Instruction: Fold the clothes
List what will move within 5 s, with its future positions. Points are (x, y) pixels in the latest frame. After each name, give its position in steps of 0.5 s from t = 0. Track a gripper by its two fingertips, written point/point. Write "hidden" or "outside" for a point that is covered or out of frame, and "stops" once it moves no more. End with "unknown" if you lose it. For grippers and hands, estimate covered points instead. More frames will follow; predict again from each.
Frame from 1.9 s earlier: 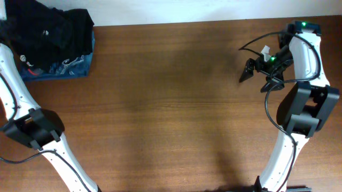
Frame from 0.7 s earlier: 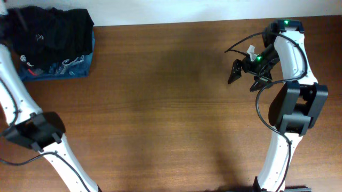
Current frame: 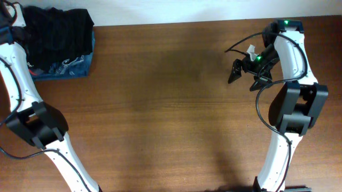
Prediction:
robot's left gripper: (33, 36)/(33, 36) (24, 24)/(24, 24) (22, 16)/(22, 16) (19, 25)/(19, 25) (18, 37)/(18, 37) (19, 42)/(19, 42) (22, 42)/(22, 42) (17, 30)/(17, 30) (37, 21)/(37, 21) (41, 6)/(41, 6) (61, 14)/(61, 14)

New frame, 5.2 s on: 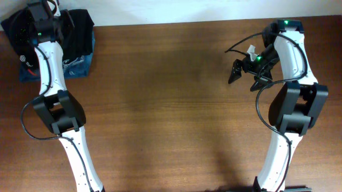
robot's left gripper: (64, 18)/(64, 18) (49, 9)/(49, 9) (30, 31)/(30, 31) (17, 19)/(33, 13) outside (2, 2)/outside (21, 33)/(50, 21) (22, 35)/(51, 23) stops
robot's right gripper: (229, 83)/(250, 90) (229, 83)/(250, 90) (229, 82)/(250, 90) (229, 83)/(250, 90) (234, 74)/(257, 81) (238, 91)/(271, 85) (247, 119)/(280, 113) (246, 118)/(280, 113) (246, 115)/(279, 109) (249, 121)/(281, 117) (236, 118)/(264, 112)

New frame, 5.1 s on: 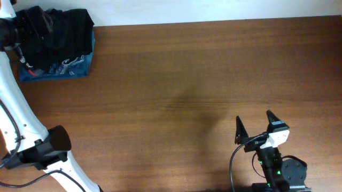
robot's left gripper: (22, 35)/(51, 24) (22, 35)/(51, 24) (22, 35)/(51, 24) (22, 35)/(51, 24) (22, 35)/(51, 24) (22, 35)/(51, 24) (22, 35)/(51, 24) (22, 35)/(51, 24) (22, 35)/(52, 24) (73, 24)/(103, 20) (69, 41)/(101, 39)
robot's right gripper: (238, 117)/(267, 111) (241, 112)/(271, 106) (240, 112)/(271, 105) (242, 114)/(274, 105) (233, 117)/(260, 109) (231, 119)/(258, 112) stops

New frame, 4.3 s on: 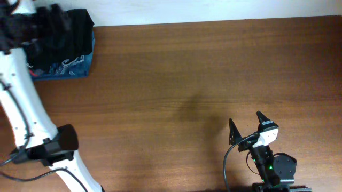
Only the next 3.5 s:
robot's left gripper: (45, 29)/(75, 21) (68, 36)/(101, 32) (76, 66)/(107, 66) (94, 109)/(122, 112) (95, 118)/(123, 123) (94, 122)/(122, 126) stops

